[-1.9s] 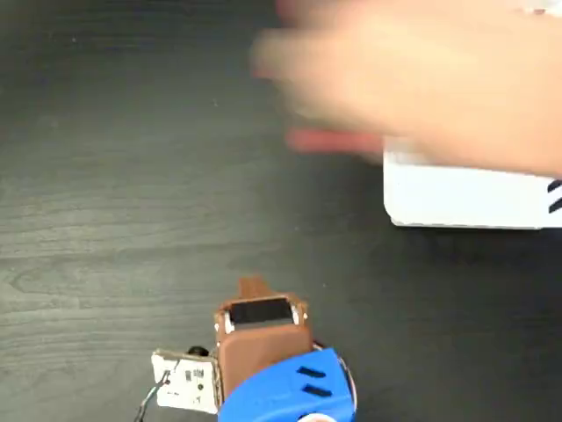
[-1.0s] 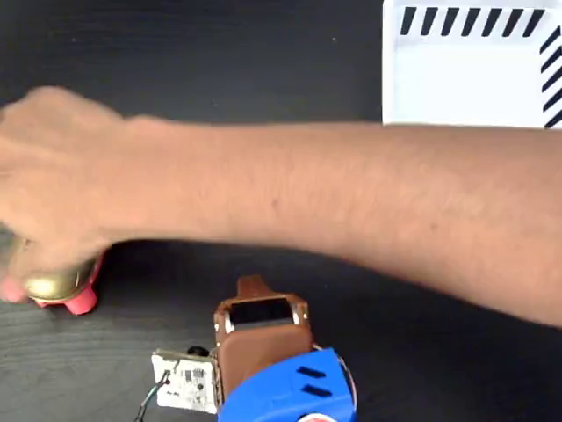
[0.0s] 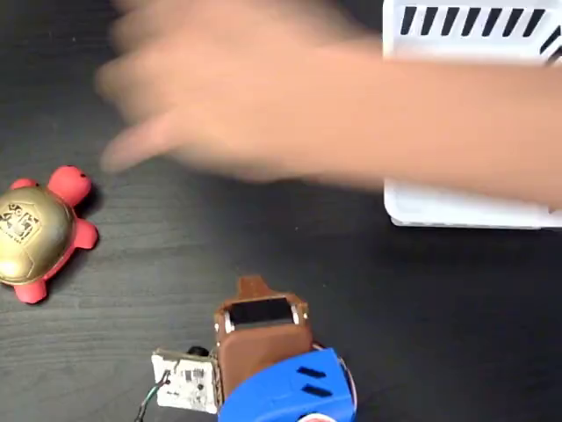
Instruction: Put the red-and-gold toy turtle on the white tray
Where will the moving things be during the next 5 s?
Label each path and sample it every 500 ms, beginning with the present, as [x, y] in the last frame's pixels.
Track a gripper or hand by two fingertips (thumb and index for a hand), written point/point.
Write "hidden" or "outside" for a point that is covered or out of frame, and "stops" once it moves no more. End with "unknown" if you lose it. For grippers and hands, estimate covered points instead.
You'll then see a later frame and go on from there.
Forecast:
red-and-gold toy turtle: [32, 235] [43, 228] [53, 222] [61, 217] stops
brown robot gripper: [250, 278]/[252, 287] [250, 278]/[252, 287] [250, 278]/[252, 287] [250, 278]/[252, 287] [250, 278]/[252, 287] [250, 278]/[252, 287] [250, 278]/[252, 287] [250, 278]/[252, 287] [250, 278]/[252, 287] [212, 289]/[216, 298] [163, 279]/[169, 288]
human hand: [107, 164]/[99, 81] [107, 199]/[64, 110] [107, 233]/[28, 139] [107, 261]/[0, 162] outside outside outside outside outside outside outside

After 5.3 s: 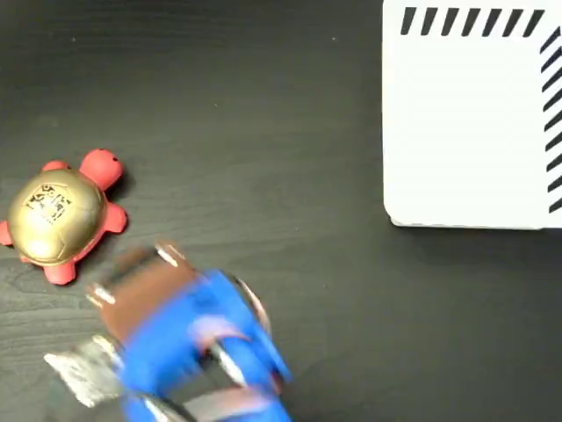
red-and-gold toy turtle: [61, 217] [61, 217] [61, 217] [61, 217] [61, 217] [61, 217] [62, 216] [62, 208] [63, 185] [97, 133] [314, 62]
brown robot gripper: [129, 256]/[136, 265] [66, 195]/[94, 233] [21, 154]/[70, 221] [16, 155]/[73, 231] [29, 161]/[84, 242] [39, 166]/[92, 247] [45, 174]/[93, 247] [50, 180]/[89, 239] [47, 156]/[87, 217] [83, 103]/[118, 171] [313, 30]/[316, 102]

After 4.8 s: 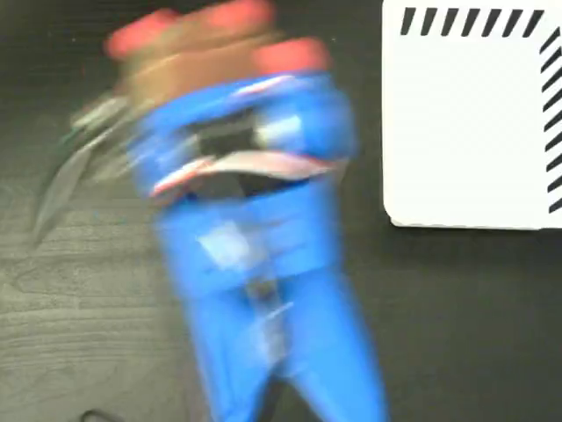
red-and-gold toy turtle: [220, 75] [442, 47] [485, 91] [493, 101] [484, 101] [475, 103] stops
brown robot gripper: [212, 42]/[231, 114] [449, 16]/[433, 89] [496, 60]/[471, 128] [506, 69]/[478, 137] [505, 61]/[475, 136] [489, 45]/[459, 126] [429, 29]/[412, 95] [321, 54]/[319, 99] [244, 169]/[247, 189] [246, 244]/[249, 254] [248, 280]/[250, 289]

